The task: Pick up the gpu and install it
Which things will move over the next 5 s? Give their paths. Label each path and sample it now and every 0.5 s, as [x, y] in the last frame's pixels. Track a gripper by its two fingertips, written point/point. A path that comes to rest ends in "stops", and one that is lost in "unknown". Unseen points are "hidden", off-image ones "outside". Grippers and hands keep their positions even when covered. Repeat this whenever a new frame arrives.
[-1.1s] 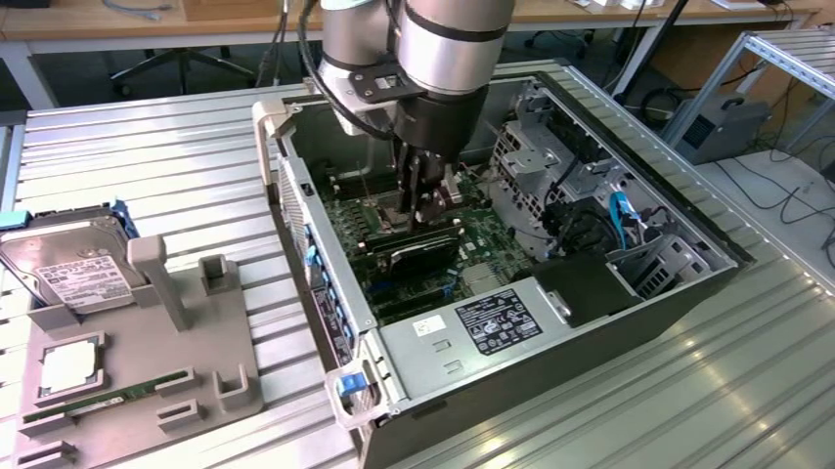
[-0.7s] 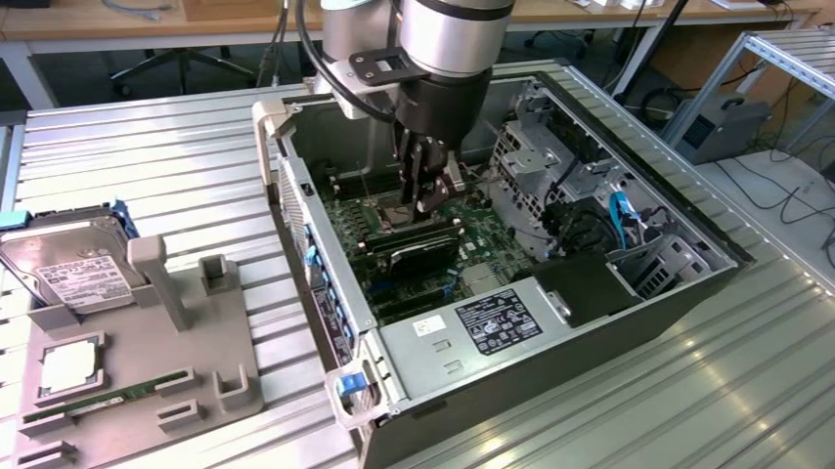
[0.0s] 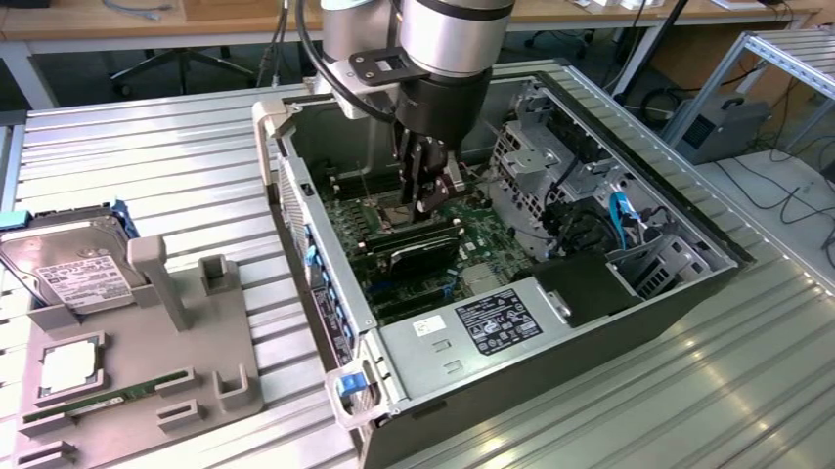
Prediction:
gripper: [410, 199]/[419, 215] [411, 201]/[418, 213] [414, 207]/[415, 207] [415, 208]/[415, 209] [413, 219]/[413, 220] [412, 226]/[412, 226] [410, 234]/[410, 234] [407, 239]/[407, 239] stops

